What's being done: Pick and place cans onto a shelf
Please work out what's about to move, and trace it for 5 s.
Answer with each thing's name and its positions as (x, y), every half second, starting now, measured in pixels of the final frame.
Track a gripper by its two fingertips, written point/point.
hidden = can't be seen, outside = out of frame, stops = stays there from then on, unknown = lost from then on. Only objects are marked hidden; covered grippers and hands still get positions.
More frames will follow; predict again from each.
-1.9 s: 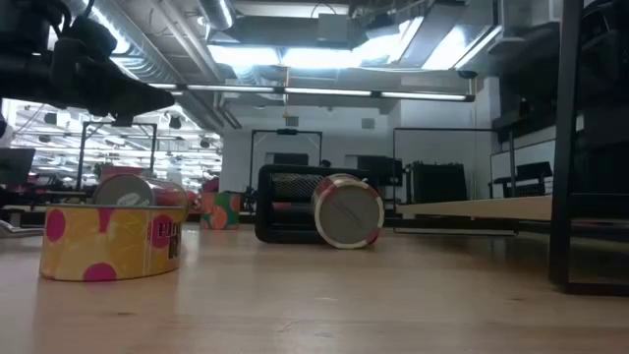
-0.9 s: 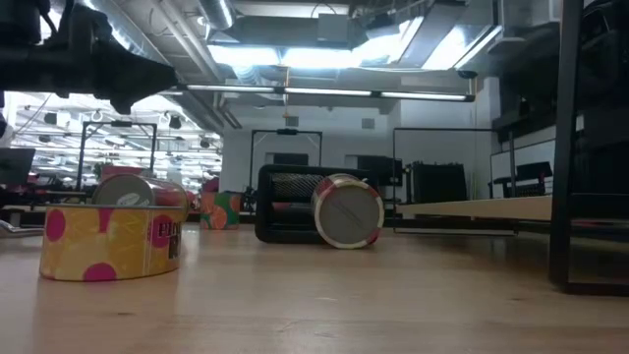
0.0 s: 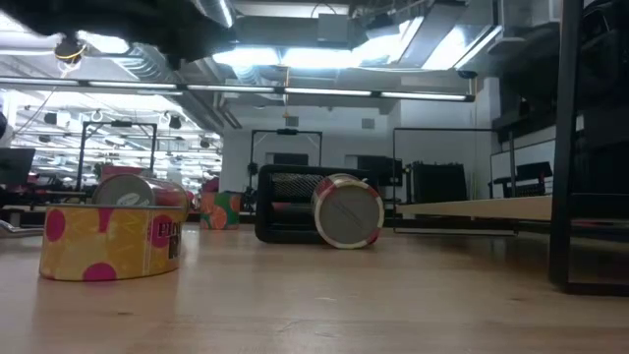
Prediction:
tomatoes can: hidden hidden hidden hidden hidden (268, 199) (280, 186) (297, 158) (317, 125) (326, 113) (332, 104)
robot's left gripper: (238, 46)/(241, 38) (267, 99)/(272, 99) (270, 155)/(271, 158) (271, 177)/(271, 181) (268, 178)/(269, 180) (267, 179)/(267, 179) (282, 162)/(282, 162) (300, 125)/(300, 125) (323, 81)/(323, 81) (328, 64)/(328, 64) (329, 62)/(329, 62)
robot's right gripper: (526, 67)/(503, 80) (526, 67)/(503, 80) (526, 67)/(503, 80) (526, 67)/(503, 80) (526, 67)/(503, 80) (526, 67)/(503, 80) (529, 31)/(505, 46) outside/(495, 4) (430, 1)/(424, 11) (370, 14)/(361, 23) (350, 49)/(341, 54)

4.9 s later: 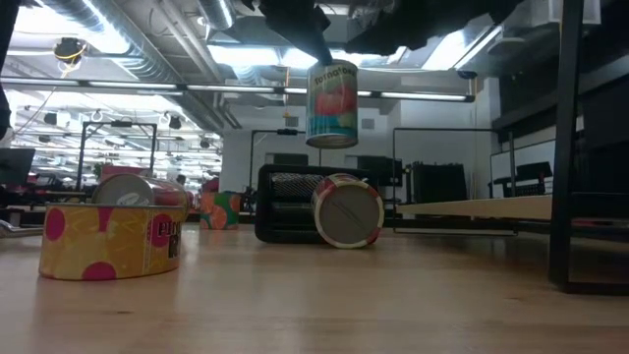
tomatoes can: (332, 104) (326, 107) (326, 107) (329, 111) (345, 113) (415, 108) (453, 124) (483, 144) (501, 156) stops
robot's right gripper: (352, 44)/(344, 51) (346, 66)/(337, 70) (342, 69)/(339, 70) (343, 74)/(343, 74) (350, 74)/(349, 74) (423, 69)/(423, 69) (488, 81)/(487, 81) (506, 121)/(505, 121) (500, 125)/(499, 125) (498, 127)/(498, 127) (495, 129)/(495, 129)

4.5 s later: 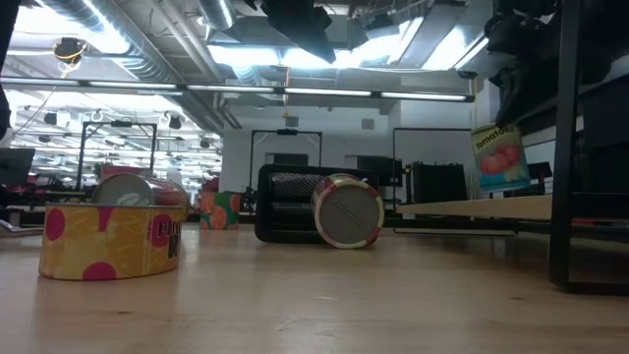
tomatoes can: (501, 157) (498, 160) (498, 165) (499, 168) (494, 169) stops
robot's left gripper: (333, 62)/(329, 59) (333, 62)/(330, 59) (333, 61)/(330, 58) (333, 61)/(330, 58) (333, 61)/(330, 58) (333, 61)/(330, 58) (353, 50)/(351, 48) (362, 63)/(363, 62) (365, 109)/(368, 111) (359, 158)/(360, 161) (362, 164)/(363, 167)
robot's right gripper: (498, 127)/(498, 127) (495, 129)/(495, 129) (496, 142)/(495, 142) (497, 139)/(495, 139) (497, 139)/(495, 139) (497, 139)/(495, 139) (493, 128)/(491, 129) (482, 87)/(480, 88) (478, 83)/(476, 85) stops

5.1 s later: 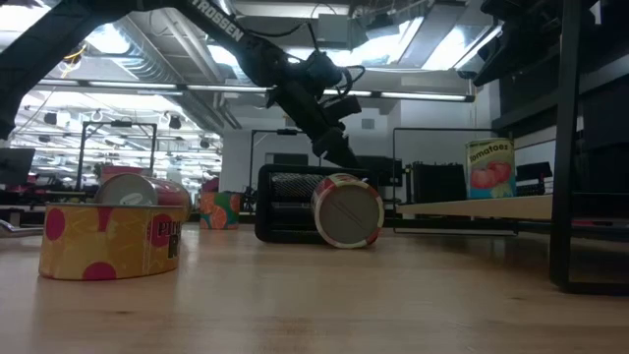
green pears can: hidden hidden hidden (347, 180) (345, 146) (377, 129) (418, 117) (427, 144) (428, 165) stops
robot's left gripper: (361, 169)/(361, 171) (357, 177)/(358, 180) (357, 178)/(357, 179) (351, 159)/(351, 159) (349, 114)/(349, 114) (371, 77)/(371, 77) (418, 65)/(418, 65) (426, 122)/(426, 122) (429, 125)/(429, 125) stops
robot's right gripper: (478, 85)/(476, 85) (478, 85)/(476, 86) (478, 85)/(476, 86) (478, 85)/(476, 86) (478, 85)/(477, 87) (478, 85)/(477, 86) (477, 84)/(476, 86) (475, 87)/(474, 88) (448, 83)/(447, 84) (421, 114)/(420, 115) (426, 136)/(425, 137)

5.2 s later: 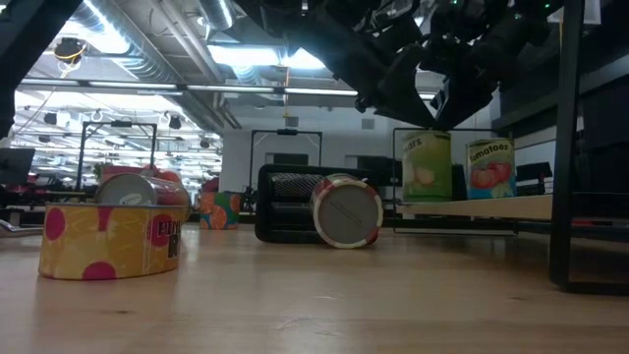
robot's left gripper: (430, 123)/(432, 123) (429, 110)/(430, 110) (384, 97)/(384, 97) (382, 152)/(382, 152) (407, 146)/(407, 146) (412, 145)/(412, 145) (411, 144)/(411, 144) (415, 135)/(415, 135) (415, 134)/(415, 134) (365, 67)/(365, 67) (227, 36)/(227, 35)
robot's right gripper: (432, 140)/(430, 141) (435, 134)/(435, 134) (444, 94)/(444, 94) (452, 130)/(452, 130) (450, 142)/(450, 142) (457, 150)/(457, 150) (456, 146)/(455, 146) (454, 141)/(454, 141) (454, 133)/(454, 133) (451, 101)/(451, 101) (451, 102)/(451, 103)

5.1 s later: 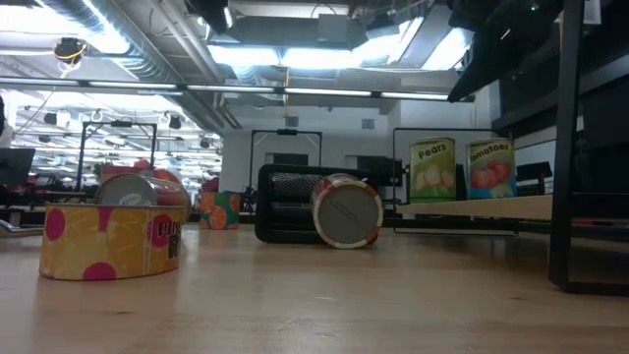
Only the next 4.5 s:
red and yellow can: (141, 200) (141, 200) (141, 200) (139, 200) (136, 200) (134, 200) (119, 199) (118, 198) (165, 193) (213, 189)
robot's left gripper: (223, 33)/(223, 31) (222, 50)/(222, 43) (204, 100)/(202, 96) (184, 152)/(182, 145) (181, 175)/(181, 167) (167, 190)/(167, 181) (167, 187)/(167, 183) (167, 186)/(167, 185) (201, 171)/(201, 171) (243, 153)/(243, 153)

